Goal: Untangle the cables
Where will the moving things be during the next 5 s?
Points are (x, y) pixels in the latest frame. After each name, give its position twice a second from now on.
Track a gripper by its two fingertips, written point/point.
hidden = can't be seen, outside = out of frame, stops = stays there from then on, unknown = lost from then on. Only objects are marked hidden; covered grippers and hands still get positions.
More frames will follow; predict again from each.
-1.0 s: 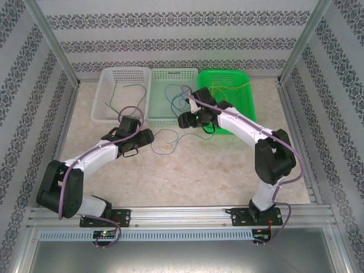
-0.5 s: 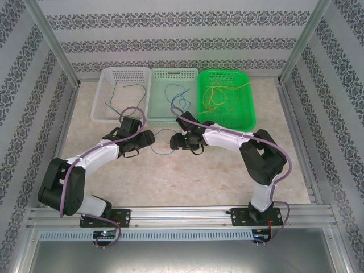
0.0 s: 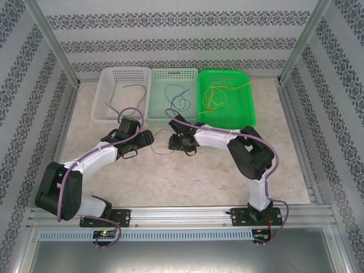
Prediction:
blue cable: (175, 139) (176, 142) (174, 132) (171, 119) (172, 93) (171, 89) (167, 100) stops
robot's left gripper: (136, 143)/(150, 138) (134, 142)/(148, 137) (135, 142)/(150, 137) (133, 141)/(148, 135) (130, 140)/(145, 134) (128, 142)/(143, 135) (128, 142)/(143, 136) (129, 142)/(145, 136) (126, 142)/(144, 135) (116, 141)/(134, 133) (110, 137)/(130, 131)
robot's right gripper: (173, 146)/(182, 148) (182, 148)/(182, 148) (182, 141)/(182, 140) (179, 99)/(180, 98) (177, 63)/(177, 63) (176, 69)/(176, 69) (180, 91)/(180, 91) (175, 89)/(191, 90) (183, 91)/(200, 91) (224, 124)/(245, 120) (240, 131)/(260, 132)

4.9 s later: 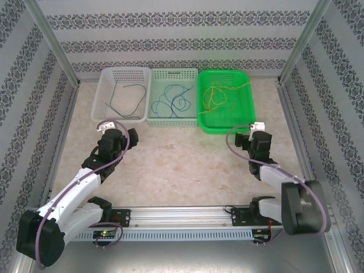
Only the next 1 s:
robot's left gripper: (111, 138)/(131, 131) (100, 130)/(122, 127) (105, 133)/(125, 132)
robot's right gripper: (241, 133)/(261, 134) (235, 126)/(255, 127) (235, 126)/(254, 126)

